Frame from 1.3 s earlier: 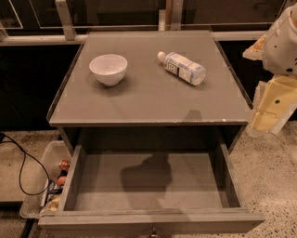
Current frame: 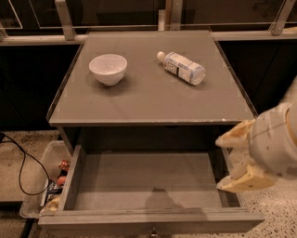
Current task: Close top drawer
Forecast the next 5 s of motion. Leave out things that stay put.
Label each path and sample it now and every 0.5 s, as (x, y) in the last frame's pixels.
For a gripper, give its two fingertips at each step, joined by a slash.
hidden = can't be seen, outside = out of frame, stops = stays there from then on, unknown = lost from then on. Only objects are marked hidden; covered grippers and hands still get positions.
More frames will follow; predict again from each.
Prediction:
gray top drawer: (151, 184) (151, 184) (151, 184) (151, 184) (151, 184) (151, 184) (151, 184) (151, 184) (151, 184) (151, 170) (150, 163)
yellow-fingered robot gripper: (216, 143)/(218, 187) (205, 168)/(206, 185) (201, 178)/(202, 185) (206, 205)/(206, 213) (203, 233)/(204, 236) (194, 236)/(194, 236) (185, 234)/(186, 236) (185, 234)/(186, 236) (186, 233)/(187, 236) (188, 208)/(197, 236) (192, 196)/(201, 226)

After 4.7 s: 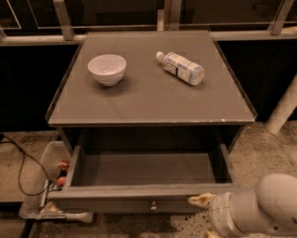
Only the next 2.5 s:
gray top drawer: (150, 166) (151, 161) (151, 157) (151, 152) (151, 147) (151, 142)
yellow-fingered robot gripper: (188, 200)/(200, 236) (194, 194)/(202, 219) (199, 187)/(203, 201) (203, 180)/(204, 192) (205, 169)/(207, 202) (206, 158)/(210, 213)

